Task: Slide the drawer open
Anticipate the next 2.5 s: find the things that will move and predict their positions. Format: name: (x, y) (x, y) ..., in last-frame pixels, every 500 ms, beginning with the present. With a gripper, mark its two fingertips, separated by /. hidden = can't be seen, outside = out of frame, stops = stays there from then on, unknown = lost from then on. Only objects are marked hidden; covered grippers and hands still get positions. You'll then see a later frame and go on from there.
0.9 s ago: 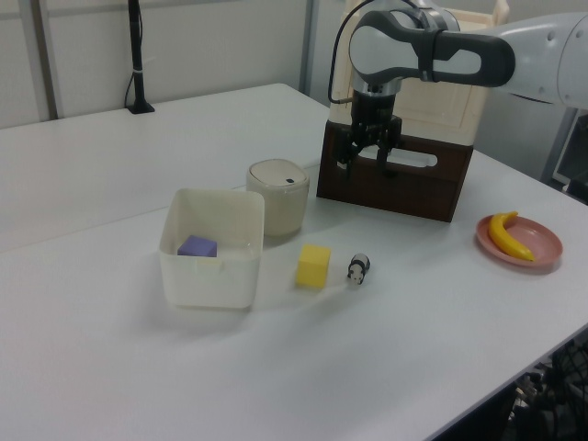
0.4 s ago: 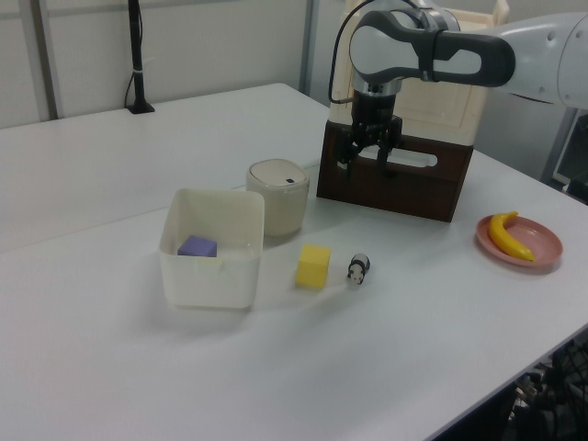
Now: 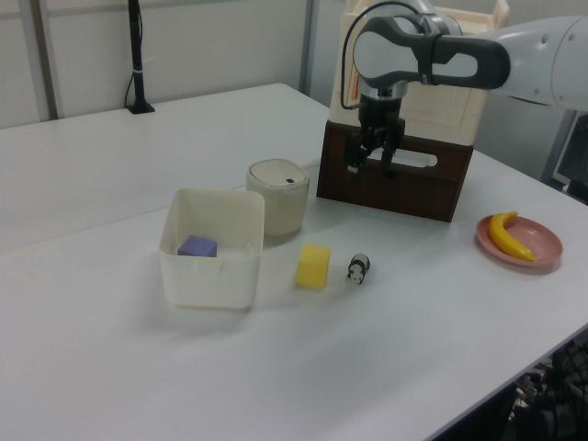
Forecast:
gripper: (384, 169)/(356, 181) (391, 160)/(369, 176) (397, 153)/(378, 171) (393, 161)/(379, 180) (383, 172)/(374, 191) (368, 173)/(360, 191)

